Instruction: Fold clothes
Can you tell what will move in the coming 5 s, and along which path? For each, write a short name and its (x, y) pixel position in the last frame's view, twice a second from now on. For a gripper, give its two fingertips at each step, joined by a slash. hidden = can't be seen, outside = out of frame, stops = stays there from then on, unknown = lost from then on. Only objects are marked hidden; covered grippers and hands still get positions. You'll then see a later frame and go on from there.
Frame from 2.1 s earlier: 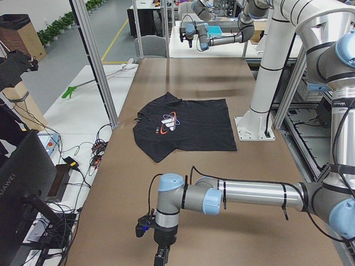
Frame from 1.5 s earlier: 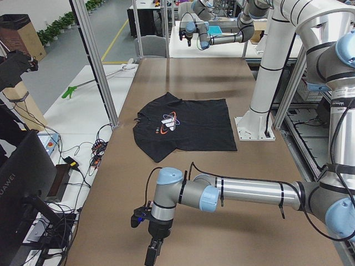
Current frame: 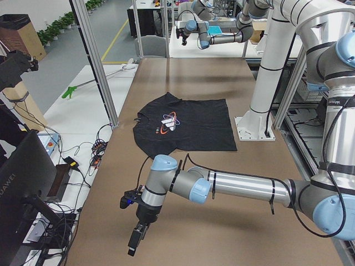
left gripper: (130, 256)/(133, 253) (122, 235)/(124, 232) (121, 209)/(122, 205) (132, 171)/(133, 169) (139, 155)/(141, 154) (142, 161)/(145, 161) (148, 161)/(151, 162) (152, 160)/(155, 161) (152, 157)/(154, 157) stops
right gripper: (183, 45)/(185, 45) (178, 50)/(180, 50) (174, 58)/(176, 57) (172, 70)/(173, 69) (171, 82)/(172, 81) (171, 88)/(172, 87) (170, 89)/(172, 88) (170, 90)/(172, 89) (170, 91)/(172, 90) (169, 92)/(171, 92) (168, 94)/(170, 93)

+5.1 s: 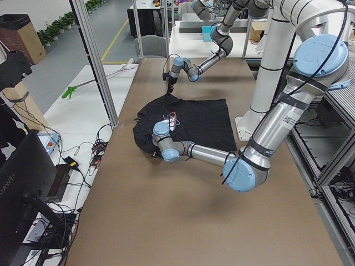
left gripper: (153, 157)/(155, 157) (152, 154)/(154, 154) (151, 151)/(153, 151) (151, 145)/(153, 145) (151, 139)/(153, 139) (156, 129)/(158, 129) (161, 117)/(164, 117) (168, 116)/(170, 115) (174, 117)/(177, 116) (195, 127)/(198, 126) (217, 139)/(220, 137)
right gripper: (168, 94)/(170, 94) (169, 91)/(170, 91) (169, 89)/(171, 89) (168, 95)/(170, 95) (167, 102)/(168, 102) (166, 103)/(168, 102) (165, 101)/(167, 101) (171, 98)/(172, 97) (177, 94)/(179, 93) (190, 94)/(192, 94) (203, 94)/(205, 94)

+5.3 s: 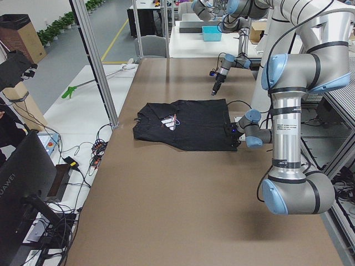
black T-shirt: (186, 125) (186, 125) (186, 125) (186, 125) (186, 125) (186, 125) (186, 124) (186, 124) (186, 122) (186, 119) (186, 116)
left gripper: (233, 147)/(236, 145) (236, 152)/(239, 150) (237, 152)/(240, 151) (238, 153)/(241, 151) (238, 150)/(240, 150) (237, 148)/(239, 148) (235, 145)/(237, 145) (233, 142)/(234, 142) (231, 135)/(232, 135) (228, 126)/(230, 126) (226, 117)/(228, 117)
right gripper: (212, 95)/(214, 95) (212, 95)/(214, 95) (212, 95)/(214, 95) (212, 95)/(215, 95) (216, 97)/(217, 97) (218, 99)/(220, 99) (220, 98)/(222, 98) (222, 96)/(223, 96) (223, 92)/(225, 92) (225, 87)/(226, 87) (227, 81)/(228, 81)

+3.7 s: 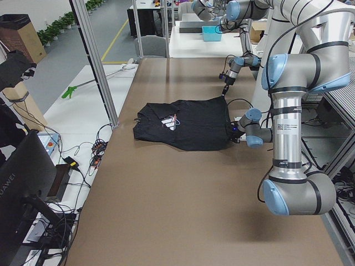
black T-shirt: (186, 124) (186, 121) (186, 118) (186, 115) (188, 119) (191, 123) (188, 124) (184, 124) (181, 125) (178, 127) (177, 127)
left gripper: (232, 141)/(234, 141) (230, 132)/(231, 132) (228, 123)/(229, 123) (225, 114)/(227, 114) (214, 115)/(215, 115) (201, 117)/(202, 117) (184, 123)/(186, 123) (168, 128)/(169, 128) (151, 134)/(153, 134) (149, 136)/(151, 134) (161, 142)/(163, 140)
right gripper: (222, 96)/(224, 96) (224, 90)/(225, 90) (226, 84)/(227, 84) (227, 79)/(229, 79) (218, 78)/(220, 78) (208, 79)/(210, 79) (199, 83)/(200, 83) (190, 87)/(191, 87) (180, 92)/(182, 92) (178, 93)/(179, 92) (177, 93)/(179, 93)

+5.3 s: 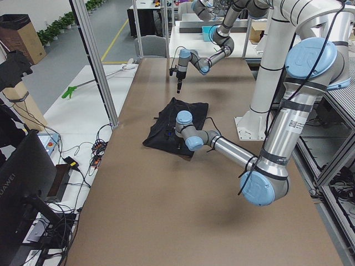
black T-shirt: (177, 127) (177, 127) (177, 127) (174, 126) (172, 125) (166, 124) (162, 122) (164, 123) (165, 123) stops
left gripper: (178, 150)/(180, 148) (184, 155)/(187, 154) (189, 159)/(191, 159) (179, 156)/(181, 156) (169, 152)/(171, 152) (154, 141)/(155, 141) (139, 131)/(140, 131) (130, 142)/(132, 143) (127, 148)/(129, 149) (127, 152)/(130, 152) (127, 153)/(130, 154)
right gripper: (177, 94)/(179, 93) (177, 94)/(179, 93) (178, 94)/(179, 93) (178, 94)/(179, 93) (178, 94)/(180, 94) (179, 95)/(180, 95) (179, 97)/(181, 96) (178, 99)/(180, 98) (175, 102)/(177, 101) (171, 105)/(173, 105) (174, 106)/(176, 106)

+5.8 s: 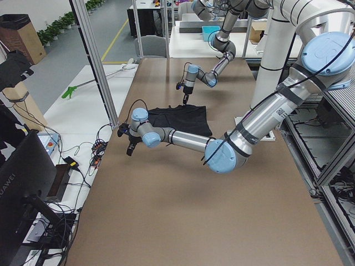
right gripper: (184, 105)/(185, 105) (184, 106)/(186, 106) (185, 106)/(186, 106) (187, 107)/(189, 107) (197, 110)/(200, 109) (200, 110)/(204, 109) (200, 110)/(204, 109) (200, 110)/(204, 109) (201, 109)/(204, 108) (202, 106)/(205, 106) (203, 105)/(205, 104)

